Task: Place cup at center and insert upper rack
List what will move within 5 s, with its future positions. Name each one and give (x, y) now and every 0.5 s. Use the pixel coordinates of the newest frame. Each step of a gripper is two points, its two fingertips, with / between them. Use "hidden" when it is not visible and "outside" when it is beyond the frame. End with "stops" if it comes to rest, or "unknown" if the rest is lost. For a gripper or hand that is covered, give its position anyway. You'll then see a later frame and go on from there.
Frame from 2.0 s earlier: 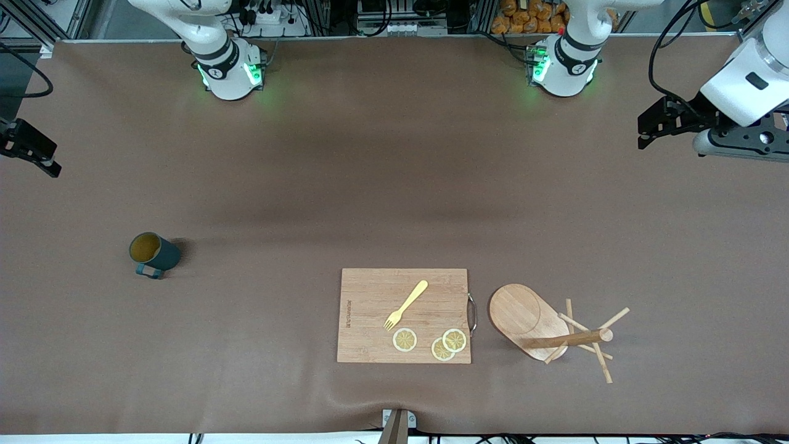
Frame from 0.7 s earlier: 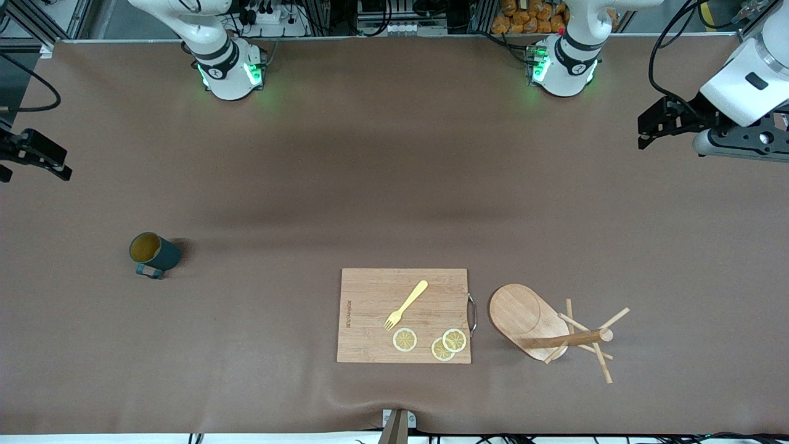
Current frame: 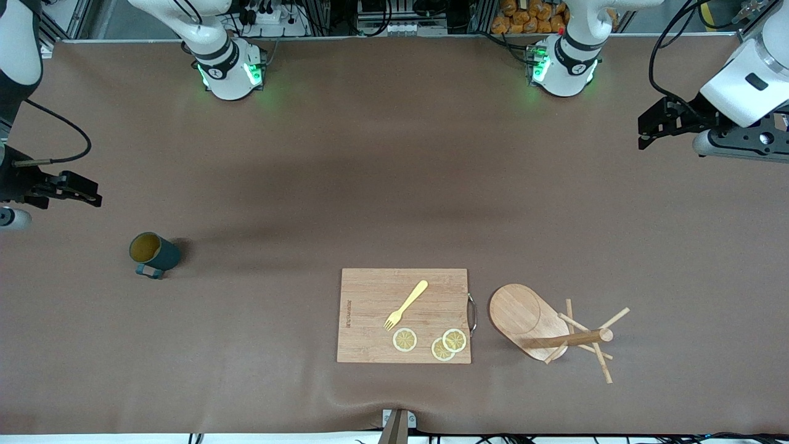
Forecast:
dark teal mug: (155, 254) (155, 254) (155, 254) (155, 254) (155, 254) (156, 255) (157, 255) (159, 255) (152, 251) (186, 237) (233, 220)
robot's right gripper: (49, 203)/(98, 202) (69, 202)/(113, 202) (105, 211)/(144, 210) (120, 228)/(153, 229) (140, 239)/(166, 241) (149, 245)/(169, 247) (158, 248)/(169, 249) (163, 249)/(164, 249) (156, 244)/(158, 244) (170, 239)/(172, 239) (225, 225)/(226, 226)

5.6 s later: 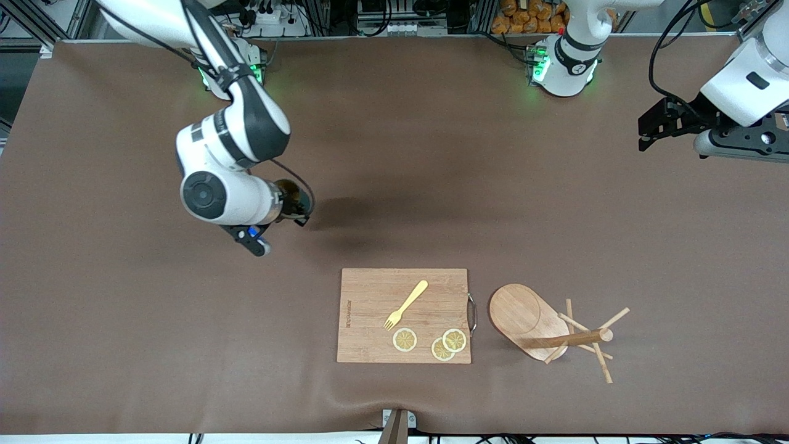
dark teal mug: (291, 200) (343, 187) (394, 174) (410, 170) (423, 167) stops
robot's left gripper: (642, 148)/(697, 154) (641, 147)/(697, 154) (641, 147)/(697, 154) (641, 147)/(697, 153) (640, 146)/(697, 153) (640, 146)/(697, 153) (640, 146)/(697, 153) (641, 147)/(697, 154) (641, 147)/(697, 154) (641, 147)/(697, 154) (595, 160)/(647, 171)
robot's right gripper: (300, 204)/(301, 205) (355, 190)/(356, 191) (399, 183)/(399, 184) (419, 183)/(419, 184) (428, 176)/(428, 177) (430, 175)/(432, 179) (427, 164)/(436, 188) (422, 156)/(433, 189) (373, 168)/(389, 202) (256, 176)/(286, 204) (150, 196)/(190, 211)

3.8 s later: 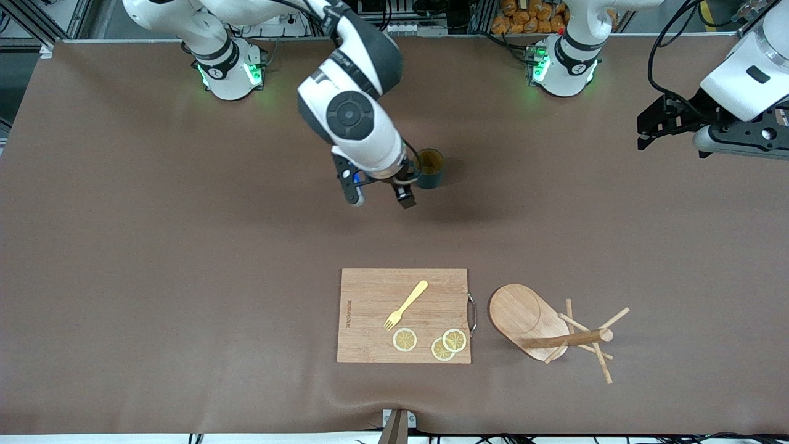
robot's left gripper: (641, 147)/(697, 154) (641, 147)/(697, 154) (624, 155)/(679, 163) (525, 154)/(574, 163) (485, 162)/(532, 170) (468, 173)/(512, 183) (453, 184)/(495, 187) (368, 146)/(408, 143) (355, 140)/(390, 132) (360, 144)/(391, 135) (375, 147)/(405, 138)
robot's right gripper: (395, 163)/(408, 197) (306, 172)/(331, 203) (176, 190)/(213, 211) (96, 197)/(139, 203) (56, 196)/(99, 195) (62, 204)/(105, 201) (50, 201)/(96, 198) (17, 195)/(69, 192) (40, 193)/(92, 187) (42, 190)/(96, 183) (32, 189)/(88, 183)

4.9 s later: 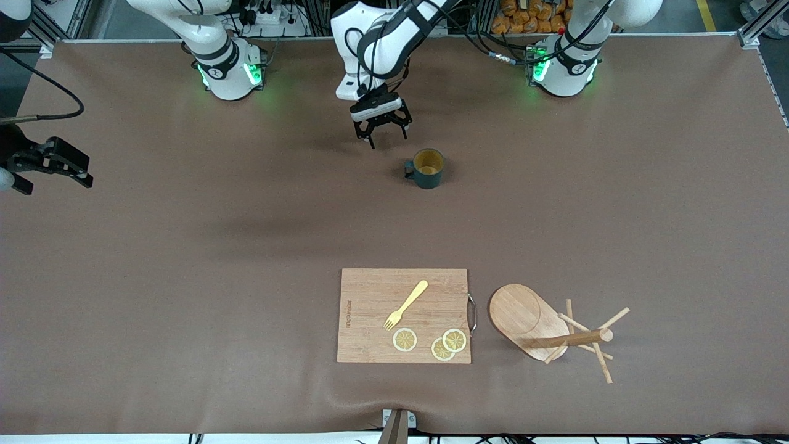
dark teal mug: (427, 169) (427, 169) (427, 169) (427, 169) (428, 171) (421, 178) (413, 183) (421, 197) (443, 222) (473, 245) (505, 265)
robot's left gripper: (374, 145)/(403, 136) (378, 163)/(407, 155) (376, 170)/(406, 164) (381, 175)/(410, 168) (381, 182)/(410, 175) (394, 189)/(407, 186) (394, 191)/(396, 191) (387, 211)/(389, 210) (413, 244)/(414, 242) (439, 262)/(440, 260) (476, 278)/(477, 276)

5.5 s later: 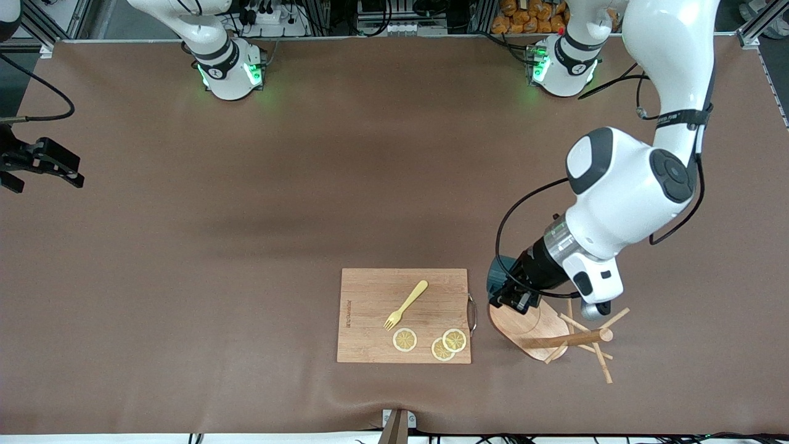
dark teal mug: (510, 281) (523, 299) (536, 316) (544, 322) (551, 323) (553, 323) (551, 319) (555, 322) stops
robot's left gripper: (493, 304)/(493, 302) (504, 336)/(504, 333) (526, 348)/(526, 346) (538, 352)/(537, 349) (547, 353)/(547, 351) (552, 355)/(551, 352) (559, 359)/(556, 349) (573, 371)/(559, 332) (595, 336)/(585, 293) (609, 295)/(618, 257) (633, 207)/(670, 187)

